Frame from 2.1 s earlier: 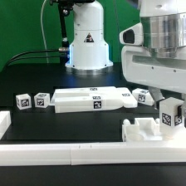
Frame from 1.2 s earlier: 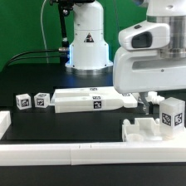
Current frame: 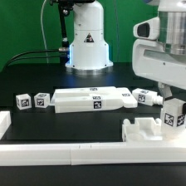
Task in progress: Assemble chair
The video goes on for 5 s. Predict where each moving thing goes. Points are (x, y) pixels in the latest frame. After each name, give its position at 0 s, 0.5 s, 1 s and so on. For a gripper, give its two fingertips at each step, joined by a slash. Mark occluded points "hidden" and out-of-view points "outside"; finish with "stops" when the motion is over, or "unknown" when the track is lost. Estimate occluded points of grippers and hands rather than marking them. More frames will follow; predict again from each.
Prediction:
gripper: (172, 107)/(184, 112) (167, 106)/outside (155, 110)/outside (163, 114)/outside (170, 112)/outside (169, 111)/(181, 115) (165, 109)/(184, 117) (160, 112)/outside (161, 115)/outside (168, 114)/(184, 114) (169, 112)/(182, 117)

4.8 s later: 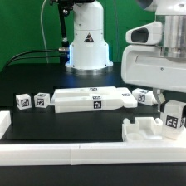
gripper: (168, 112)/(184, 116) (169, 112)/(180, 118) (160, 112)/outside (156, 116)/outside (163, 116)/(183, 116) (169, 112)/(183, 117) (167, 113)/(174, 119) (160, 109)/outside (157, 111)/outside (164, 112)/outside (163, 110)/(178, 114)

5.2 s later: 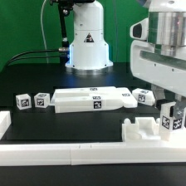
white chair leg with tags: (172, 123) (174, 124) (168, 123) stops
white chair seat: (152, 134) (153, 134) (148, 131) (148, 132) stops
gripper: (164, 110)/(175, 115) (167, 109)/(172, 115) (164, 108)/(163, 114) (165, 107)/(164, 115) (169, 93)/(176, 106) (165, 91)/(175, 104) (169, 84)/outside (164, 79)/(176, 88) (165, 78)/(175, 88) (153, 82)/(160, 91) (148, 85)/(153, 94)

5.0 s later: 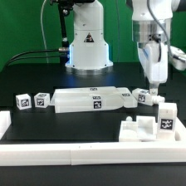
white chair leg with tags: (147, 97) (147, 97) (152, 96) (161, 94) (159, 96) (160, 97) (158, 98) stops
gripper: (148, 85)/(153, 94) (146, 93)/(149, 102) (147, 96)/(149, 101) (160, 94)/(165, 99) (158, 96)/(166, 99) (155, 97)/(166, 99) (140, 92)/(164, 95) (137, 90)/(163, 93) (131, 94)/(157, 95) (142, 86)/(168, 88) (142, 90)/(168, 90)

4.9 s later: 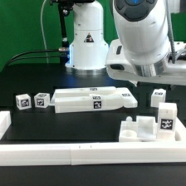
white chair leg with tags: (158, 98) (158, 98) (158, 98) (158, 98) (157, 96) (154, 91) (157, 86) (153, 82) (153, 77) (148, 81) (136, 88)
gripper: (142, 86)/(168, 88) (144, 93)/(170, 93) (141, 91)/(167, 93) (148, 92)/(173, 97) (152, 96)/(167, 99) (148, 87)/(160, 89) (151, 82)/(163, 83) (145, 69)/(158, 68) (147, 67)/(162, 65) (142, 69)/(157, 67) (125, 69)/(141, 67)

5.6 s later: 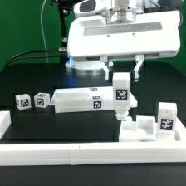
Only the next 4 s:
white chair leg with tags: (167, 123) (167, 123) (166, 123) (166, 123) (166, 123) (163, 123) stops
white chair seat: (148, 133) (148, 133) (147, 133) (147, 133) (146, 133) (144, 133) stops
white chair leg with tags: (122, 96) (127, 108) (128, 111) (127, 111) (127, 111) (127, 116) (126, 118) stops
gripper: (114, 81)/(130, 81) (119, 93)/(136, 92) (123, 99)/(139, 99) (125, 95)/(141, 95) (120, 96)/(136, 96) (119, 102)/(135, 103) (118, 104)/(136, 104) (103, 103)/(139, 102) (111, 103)/(141, 102)

